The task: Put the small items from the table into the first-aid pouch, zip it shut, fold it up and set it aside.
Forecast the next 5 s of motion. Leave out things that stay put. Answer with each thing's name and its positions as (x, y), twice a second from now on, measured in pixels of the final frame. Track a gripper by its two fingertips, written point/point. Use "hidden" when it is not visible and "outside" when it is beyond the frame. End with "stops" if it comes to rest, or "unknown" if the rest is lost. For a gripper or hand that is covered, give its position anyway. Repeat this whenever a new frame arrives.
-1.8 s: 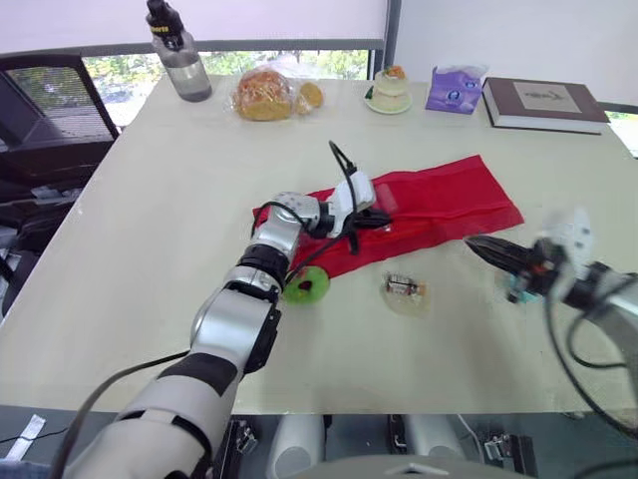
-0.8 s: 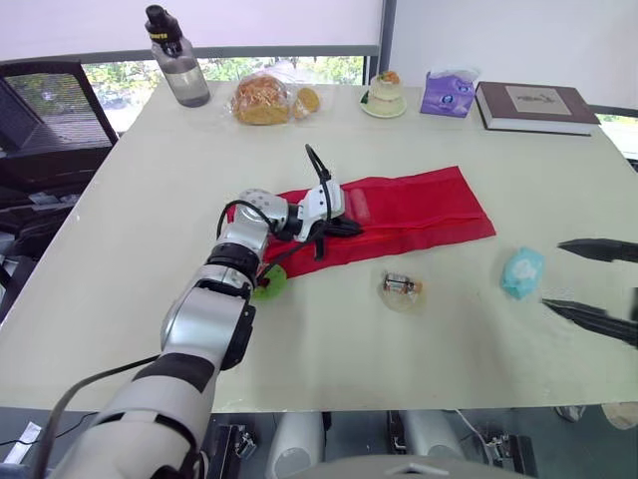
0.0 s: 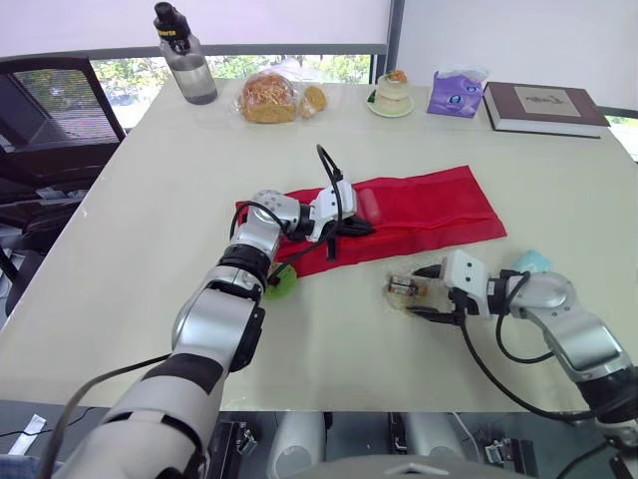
red first-aid pouch: (371, 222) (380, 222) (387, 225) (392, 230) (397, 235) (396, 235) (392, 238) (378, 235) (351, 228) (343, 228) (341, 227)
clear bag of batteries: (408, 292) (418, 264) (424, 245) (423, 241) (422, 237) (417, 232) (406, 223) (384, 217) (346, 212) (340, 212) (341, 213)
green donut zipper pull: (273, 280) (284, 283) (295, 289) (306, 299) (314, 307) (314, 307) (316, 312) (292, 306) (238, 282) (227, 274) (228, 271)
left gripper: (374, 228)/(374, 233) (384, 228)/(384, 233) (394, 230)/(394, 235) (402, 235)/(402, 240) (408, 239)/(408, 244) (407, 239)/(407, 244) (406, 239)/(406, 244) (382, 237)/(382, 241) (339, 229)/(339, 234) (340, 209)/(339, 238) (407, 209)/(410, 248)
right gripper: (413, 272)/(405, 308) (420, 256)/(413, 272) (429, 244)/(420, 251) (441, 242)/(425, 254) (449, 241)/(430, 255) (436, 245)/(431, 248) (424, 235)/(419, 239) (438, 251)/(433, 255) (521, 262)/(491, 287) (579, 278)/(540, 314) (598, 279)/(554, 316)

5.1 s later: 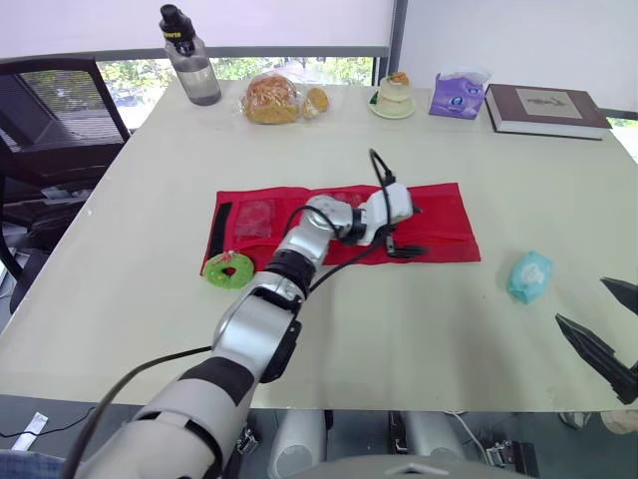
red first-aid pouch: (341, 227) (341, 226) (342, 225) (343, 224) (344, 224) (350, 221) (351, 221) (357, 221) (371, 229) stops
clear bag of batteries: (341, 213) (341, 212) (341, 212) (341, 211) (342, 211) (345, 209) (346, 209) (352, 209) (368, 215) stops
light blue packet: (530, 276) (530, 276) (530, 276) (530, 276) (530, 276) (536, 277) (539, 272) (478, 246) hidden (459, 231) (461, 230)
green donut zipper pull: (228, 270) (228, 270) (228, 270) (231, 271) (234, 272) (241, 275) (243, 275) (248, 274) (258, 274) stops
left gripper: (423, 211)/(428, 250) (424, 214)/(426, 238) (424, 218)/(425, 226) (427, 217)/(427, 222) (431, 215)/(431, 220) (440, 203)/(440, 208) (440, 201)/(440, 206) (447, 206)/(447, 211) (470, 224)/(470, 229) stops
right gripper: (600, 278)/(555, 315) (617, 284)/(568, 319) (635, 290)/(581, 324) (636, 289)/(584, 319) (636, 285)/(586, 313) (568, 271)/(527, 285) (547, 267)/(527, 277) (491, 250)/(475, 258) (472, 228)/(461, 235) (482, 234)/(458, 242) (479, 245)/(464, 250)

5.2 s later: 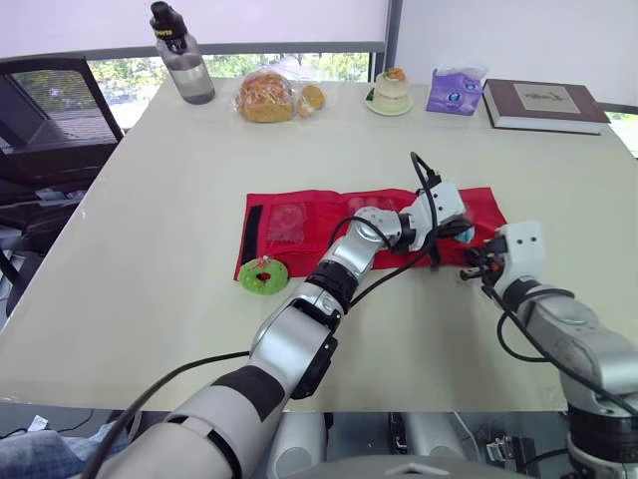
red first-aid pouch: (375, 232) (376, 231) (372, 232) (374, 232) (394, 238) (496, 256) (497, 257) (500, 258) (506, 263) stops
clear bag of batteries: (372, 216) (373, 216) (372, 217) (374, 218) (396, 224) (490, 242) (491, 243) (494, 243) (502, 247) stops
light blue packet: (463, 230) (463, 215) (458, 212) (459, 212) (482, 219) (582, 237) (584, 237) (587, 239) (593, 240) stops
green donut zipper pull: (263, 276) (265, 276) (260, 277) (263, 277) (286, 283) (394, 306) (394, 306) (397, 305) (411, 317) (415, 318) (417, 319)
left gripper: (473, 222)/(473, 227) (469, 226)/(469, 231) (443, 197)/(449, 230) (349, 210)/(350, 259) (330, 215)/(336, 266) (326, 215)/(340, 265) (321, 225)/(339, 258) (363, 251)/(364, 258) (380, 260)/(380, 265) (380, 259)/(380, 264) (405, 264)/(405, 268)
right gripper: (473, 246)/(467, 250) (491, 246)/(484, 250) (525, 245)/(494, 249) (518, 253)/(481, 254) (535, 263)/(529, 267) (633, 277)/(623, 282) (630, 277)/(598, 291) (572, 261)/(536, 299) (535, 261)/(503, 310) (487, 256)/(461, 306) (485, 257)/(459, 306)

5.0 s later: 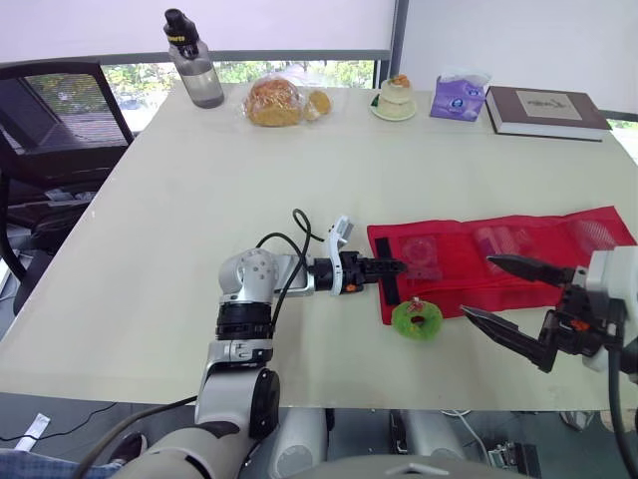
red first-aid pouch: (508, 264) (508, 261) (510, 260) (505, 258) (488, 254) (462, 242) (435, 241) (402, 245) (392, 247) stops
clear bag of batteries: (504, 247) (504, 246) (506, 245) (501, 243) (481, 241) (459, 229) (432, 229) (401, 232) (392, 233) stops
light blue packet: (594, 239) (594, 239) (597, 239) (589, 237) (571, 234) (547, 226) (522, 226) (491, 228) (482, 228) stops
green donut zipper pull: (417, 319) (419, 317) (424, 311) (412, 313) (450, 277) (514, 274) (584, 272) (585, 271) (570, 273) (575, 278) (571, 273)
left gripper: (407, 264)/(407, 268) (405, 264)/(405, 268) (407, 261)/(407, 265) (402, 260)/(402, 264) (376, 261)/(376, 265) (350, 245)/(350, 249) (319, 244)/(319, 248) (285, 250)/(285, 254) (268, 237)/(272, 249) (261, 208)/(272, 235) (293, 198)/(301, 236)
right gripper: (485, 257)/(460, 306) (473, 272)/(447, 320) (420, 310)/(403, 362) (408, 315)/(405, 324) (448, 271)/(441, 276) (514, 265)/(508, 268) (581, 266)/(575, 270) (621, 262)/(615, 268) (600, 263)/(595, 268) (552, 270)/(546, 273) (529, 261)/(523, 264)

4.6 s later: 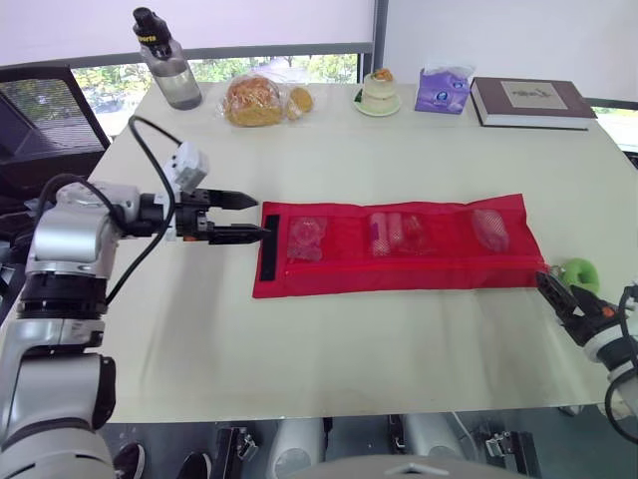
red first-aid pouch: (398, 247) (394, 246) (391, 244) (401, 247) (412, 255) (405, 261) (392, 265) (392, 265) (397, 266) (395, 268) (378, 268)
clear bag of batteries: (399, 234) (395, 232) (390, 231) (397, 234) (422, 246) hidden hidden hidden hidden hidden hidden
light blue packet: (489, 230) (484, 227) (478, 224) (487, 229) hidden hidden hidden hidden hidden hidden hidden
green donut zipper pull: (576, 278) (570, 271) (563, 264) (557, 255) (530, 210) (469, 208) (393, 250) (377, 283) (381, 285) (381, 289) (365, 290)
left gripper: (259, 203)/(272, 233) (301, 196)/(308, 236) (343, 190)/(344, 240) (359, 187)/(359, 241) (346, 175)/(353, 224) (337, 174)/(350, 219) (335, 187)/(352, 229) (290, 257)/(315, 269) (316, 260)/(324, 264) (325, 266)/(326, 270) (300, 266)/(301, 270)
right gripper: (542, 271)/(536, 273) (526, 259)/(520, 261) (510, 246)/(504, 249) (519, 252)/(514, 256) (516, 246)/(512, 250) (478, 248)/(470, 269) (431, 268)/(414, 315) (484, 237)/(463, 285) (483, 218)/(464, 272) (475, 200)/(455, 259) (454, 202)/(435, 258)

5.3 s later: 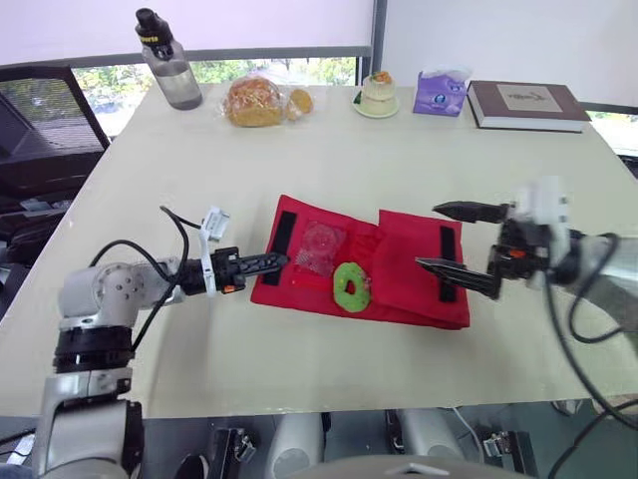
red first-aid pouch: (365, 265) (380, 260) (395, 255) (405, 258) (413, 263) (419, 269) (424, 267) stops
green donut zipper pull: (351, 287) (363, 286) (374, 284) hidden hidden hidden (394, 291) (393, 296) hidden hidden (394, 295)
left gripper: (288, 257)/(289, 261) (335, 243)/(335, 246) (381, 228)/(382, 232) (408, 235)/(408, 239) (429, 248)/(429, 252) (440, 251)/(444, 260) (449, 241)/(462, 254) (460, 249)/(470, 271) (466, 287)/(468, 295) (472, 317)/(470, 322) (455, 243)/(455, 247)
right gripper: (432, 209)/(415, 259) (413, 227)/(403, 259) (394, 245)/(391, 258) (447, 254)/(439, 269) (518, 260)/(502, 284) (551, 261)/(526, 292) (555, 261)/(527, 293) (558, 258)/(528, 290) (557, 257)/(527, 288) (555, 264)/(524, 295) (544, 265)/(515, 297)

